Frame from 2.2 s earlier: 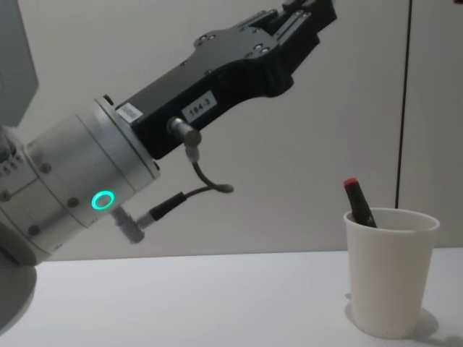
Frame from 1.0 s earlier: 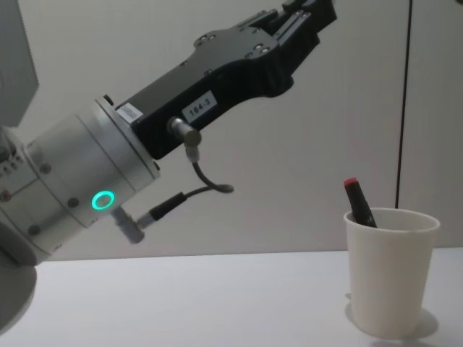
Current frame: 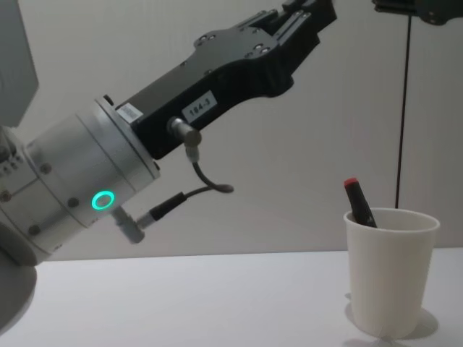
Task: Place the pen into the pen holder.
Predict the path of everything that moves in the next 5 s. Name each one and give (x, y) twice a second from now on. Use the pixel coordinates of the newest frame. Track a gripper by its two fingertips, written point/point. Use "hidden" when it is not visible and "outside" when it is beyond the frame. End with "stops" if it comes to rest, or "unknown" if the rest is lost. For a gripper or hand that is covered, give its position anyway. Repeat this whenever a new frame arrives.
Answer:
black and silver pen: hidden hidden hidden hidden hidden (340, 0) hidden hidden hidden (462, 0) (453, 12)
left gripper: (310, 0)/(326, 0) (310, 0)/(326, 0) (310, 0)/(326, 0) (309, 0)/(327, 0) (306, 0)/(332, 2) (297, 0)/(346, 5) (275, 0)/(340, 7) (250, 0)/(316, 8) (224, 0)/(291, 8) (171, 0)/(240, 4) (120, 0)/(191, 0)
right gripper: (351, 0)/(368, 0) (350, 0)/(363, 0) (349, 0)/(359, 0) (350, 0)/(357, 0) (350, 0)/(357, 0) (350, 0)/(357, 0) outside outside outside outside outside

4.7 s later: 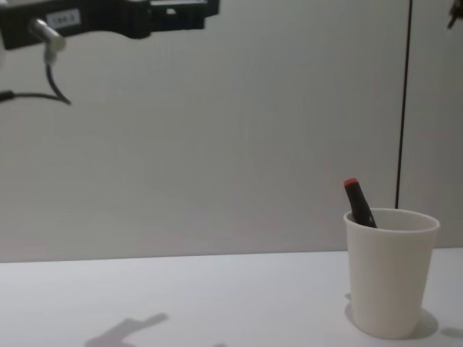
black and silver pen: (462, 0) (446, 20) (433, 59) (420, 97) (407, 136) (380, 220) (369, 255) stops
left gripper: (143, 0)/(213, 1) (105, 0)/(176, 0) (99, 0)/(171, 0) (94, 0)/(166, 0) (88, 0)/(161, 0) (88, 0)/(161, 0) (88, 0)/(161, 0) (88, 0)/(161, 0) (88, 0)/(161, 0) (88, 0)/(161, 0) (109, 32)/(178, 47)
right gripper: outside outside outside outside (391, 115)/(399, 113) (376, 138)/(395, 134) (365, 148)/(399, 142) outside outside outside outside

